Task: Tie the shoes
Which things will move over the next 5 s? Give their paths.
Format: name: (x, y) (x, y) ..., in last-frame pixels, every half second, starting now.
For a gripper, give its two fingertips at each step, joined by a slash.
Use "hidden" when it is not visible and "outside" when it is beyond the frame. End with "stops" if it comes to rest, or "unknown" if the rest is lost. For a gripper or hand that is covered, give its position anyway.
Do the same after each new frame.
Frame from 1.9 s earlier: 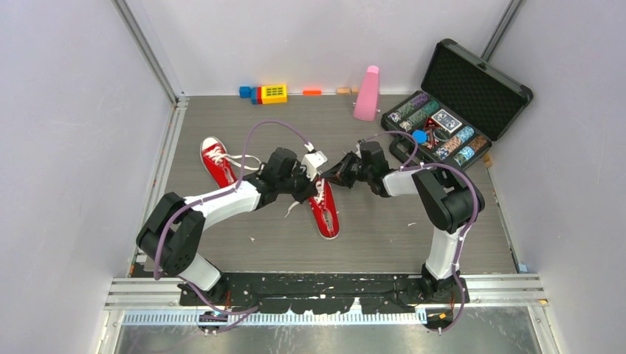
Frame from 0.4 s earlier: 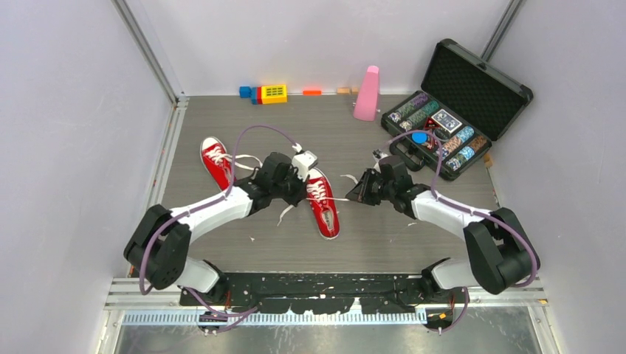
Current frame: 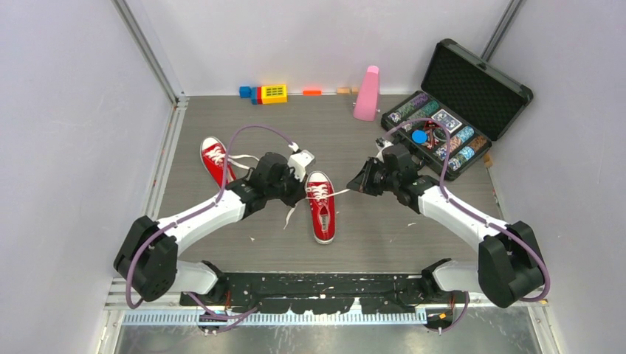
robot's left gripper: (305, 193)/(305, 194) (307, 197)/(307, 198) (311, 196)/(311, 196) (311, 195)/(311, 195) (314, 192)/(314, 192) (318, 193)/(318, 193) (317, 192)/(317, 192) (317, 192)/(317, 192) (314, 193)/(314, 193) (316, 195)/(316, 195) (318, 196)/(318, 196)
robot's right gripper: (350, 185)/(350, 185) (343, 187)/(343, 187) (330, 193)/(330, 193) (342, 208)/(342, 208) (341, 204)/(341, 204) (331, 194)/(332, 194) (321, 185)/(325, 186) (319, 185)/(325, 187) stops

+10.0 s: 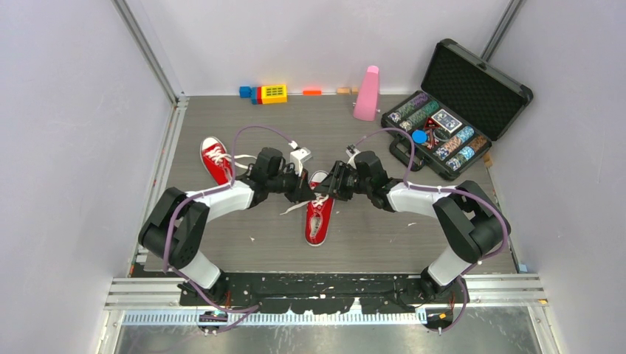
robot's left gripper: (316, 197)/(316, 197) (316, 196)/(316, 196) (316, 196)/(316, 196) (316, 196)/(316, 196) (317, 195)/(317, 196) (317, 195)/(317, 195) (304, 183)/(315, 191) (303, 163)/(316, 161) (324, 184)/(334, 179) (333, 185)/(338, 183) (331, 186)/(338, 183)

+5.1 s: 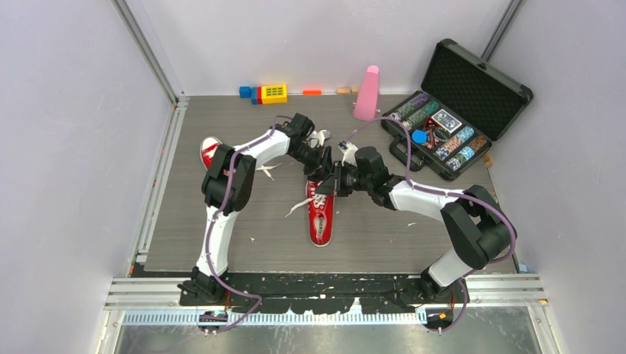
robot's left gripper: (332, 186)/(338, 183) (333, 183)/(337, 182) (334, 183)/(334, 183) (312, 182)/(312, 182) (301, 188)/(302, 188) (299, 192)/(299, 192) (301, 198)/(301, 198) (302, 200)/(302, 200) (300, 199)/(303, 198) (287, 193)/(297, 192) (305, 184)/(309, 185)

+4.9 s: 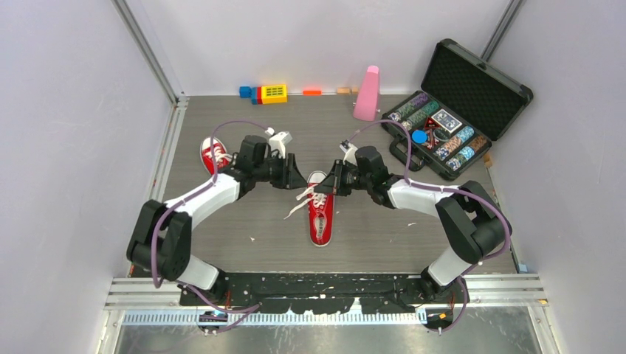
robot's left gripper: (301, 182)/(307, 183) (304, 186)/(309, 187) (301, 191)/(304, 191) (302, 192)/(303, 192) (301, 193)/(304, 193) (303, 195)/(303, 195) (304, 202)/(304, 201) (316, 203)/(316, 203) (322, 201)/(322, 201) (321, 199)/(321, 199) (323, 196)/(323, 196)

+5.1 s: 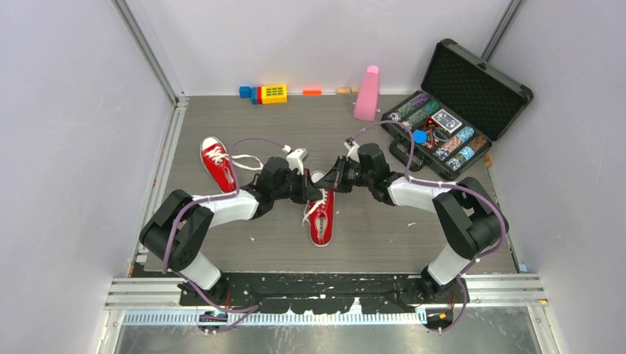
robot's right gripper: (316, 186)/(316, 186) (319, 187)/(319, 187) (322, 190)/(323, 190) (321, 189)/(326, 192) (324, 189)/(332, 192) (333, 192)/(338, 193) (331, 191)/(336, 192) (334, 193)/(334, 193) (327, 184)/(327, 184) (322, 179)/(322, 179) (322, 177)/(322, 177)

